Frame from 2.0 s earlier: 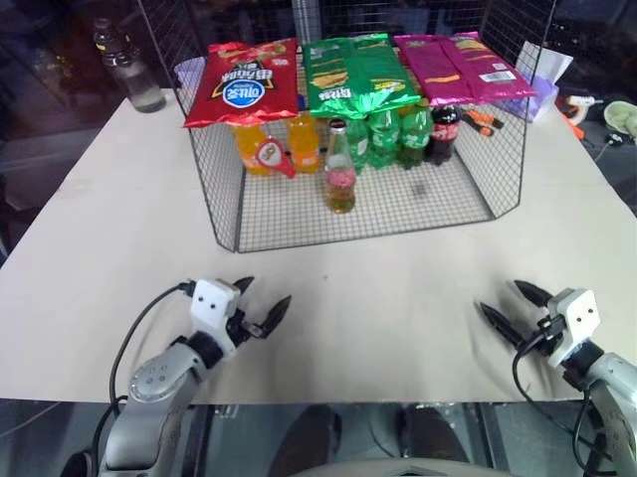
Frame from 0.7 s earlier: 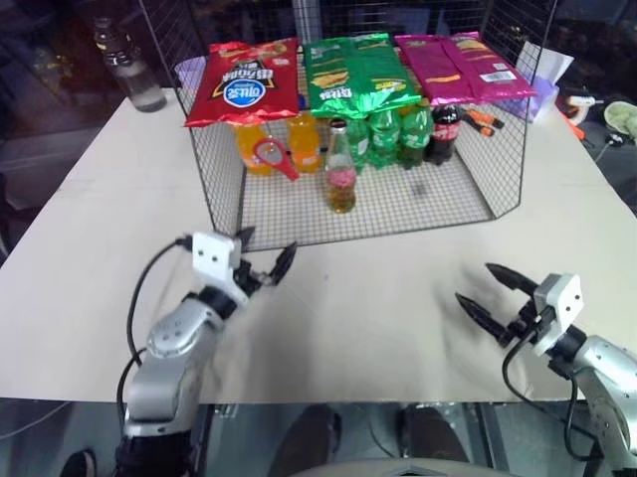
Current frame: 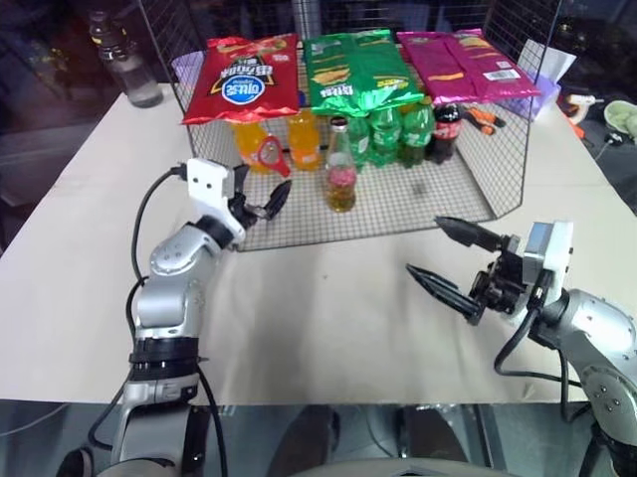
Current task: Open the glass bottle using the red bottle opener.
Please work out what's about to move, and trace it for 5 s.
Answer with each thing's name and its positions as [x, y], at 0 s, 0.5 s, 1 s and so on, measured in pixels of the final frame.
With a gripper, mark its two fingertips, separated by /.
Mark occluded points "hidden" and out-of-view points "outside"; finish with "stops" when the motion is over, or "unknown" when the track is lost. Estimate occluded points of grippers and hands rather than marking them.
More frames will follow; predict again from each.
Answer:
red bottle opener: [274, 156] [273, 156] [278, 153] [283, 161] [318, 190] [380, 241] [382, 244] [382, 241] [446, 220] [454, 212] [446, 216]
metal bottle cap: [337, 124] [337, 124] [337, 124] [337, 124] [337, 124] [337, 124] [337, 124] [337, 124] [342, 121] [340, 118] [350, 116]
left gripper: [248, 165]/[291, 181] [250, 145]/[294, 161] [272, 147]/[280, 149] [280, 155]/[287, 159] [317, 183]/[322, 187] [382, 233]/[384, 238] [385, 234]/[387, 240] [383, 220]/[391, 238] [315, 166]/[338, 177] [314, 159]/[351, 177] [331, 159]/[361, 167]
right gripper: [406, 265]/[435, 220] [422, 272]/[449, 227] [422, 275]/[449, 232] [421, 278]/[449, 236] [403, 272]/[431, 234] [368, 269]/[392, 240] [375, 265]/[382, 255] [375, 260]/[382, 251] [435, 237]/[443, 233] [441, 229]/[449, 224] [434, 233]/[442, 228]

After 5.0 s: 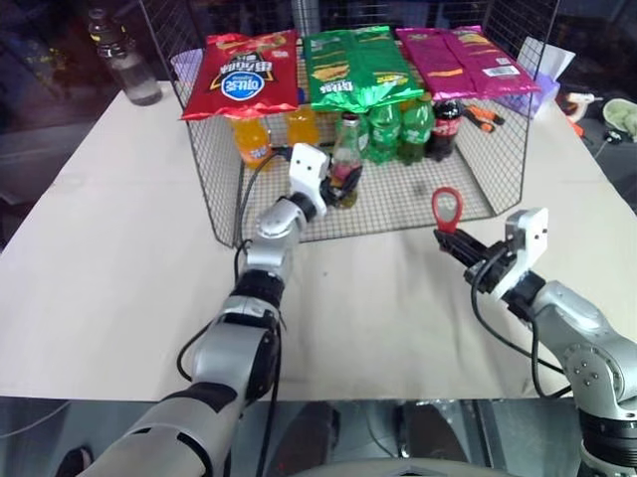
red bottle opener: [446, 216] [446, 217] [455, 201] [448, 187] [404, 191] [392, 196] [380, 199] [378, 198] [379, 196] stops
glass bottle with red label: [346, 166] [348, 173] [354, 205] [363, 228] [364, 233] stops
metal bottle cap: [350, 116] [349, 125] [352, 156] [367, 183] [368, 191] [366, 194] stops
left gripper: [331, 159]/[361, 167] [335, 163]/[365, 174] [342, 191]/[372, 211] [352, 213]/[380, 235] [353, 217]/[381, 240] [354, 218]/[382, 241] [351, 219]/[380, 241] [351, 219]/[381, 243] [352, 218]/[385, 246] [352, 218]/[388, 248] [355, 205]/[388, 231]
right gripper: [434, 233]/[442, 228] [434, 234]/[442, 229] [444, 218]/[452, 212] [441, 200]/[449, 194] [406, 197]/[413, 188] [398, 198]/[401, 185] [383, 203]/[386, 190] [382, 202]/[385, 190] [384, 199]/[387, 186] stops

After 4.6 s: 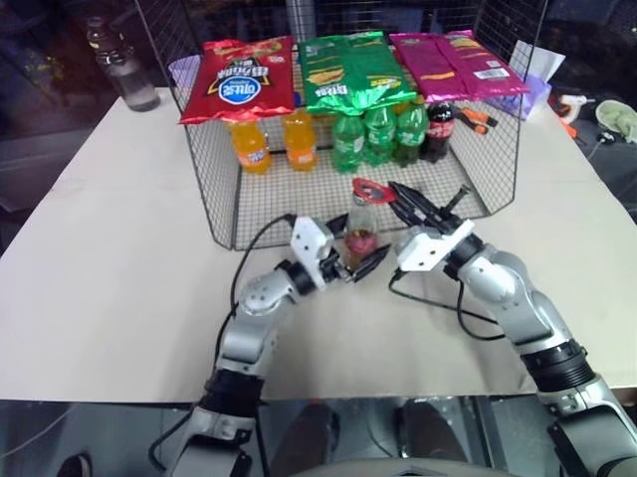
left gripper: [354, 213]/[390, 244] [356, 204]/[388, 228] [357, 195]/[386, 212] [357, 191]/[383, 206] [357, 195]/[383, 212] [355, 210]/[384, 234] [356, 205]/[384, 227] [357, 200]/[385, 220] [358, 193]/[386, 210] stops

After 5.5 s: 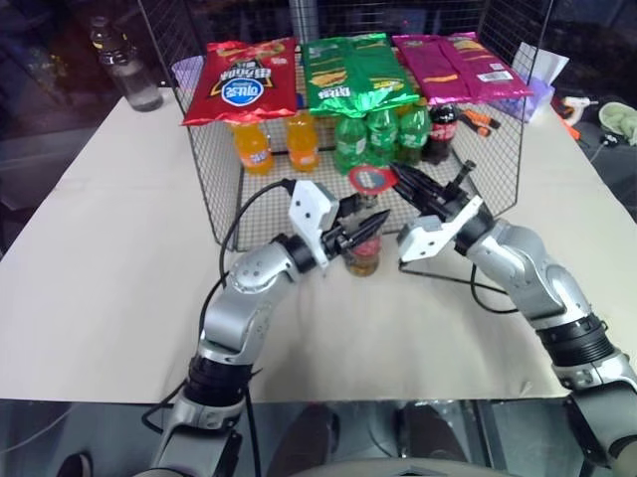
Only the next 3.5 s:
red bottle opener: [380, 179] [414, 182] [412, 246] [416, 275] stops
left gripper: [362, 194]/[390, 210] [364, 195]/[393, 211] [364, 195]/[393, 211] [364, 196]/[394, 214] [359, 203]/[391, 228] [360, 205]/[391, 231] [361, 204]/[391, 231] [358, 212]/[385, 238]
right gripper: [389, 180]/[390, 164] [412, 191]/[420, 185] [404, 255]/[416, 249] [407, 248]/[436, 240] [401, 236]/[431, 226] [399, 235]/[429, 225] [400, 236]/[430, 225] [399, 246]/[428, 235]

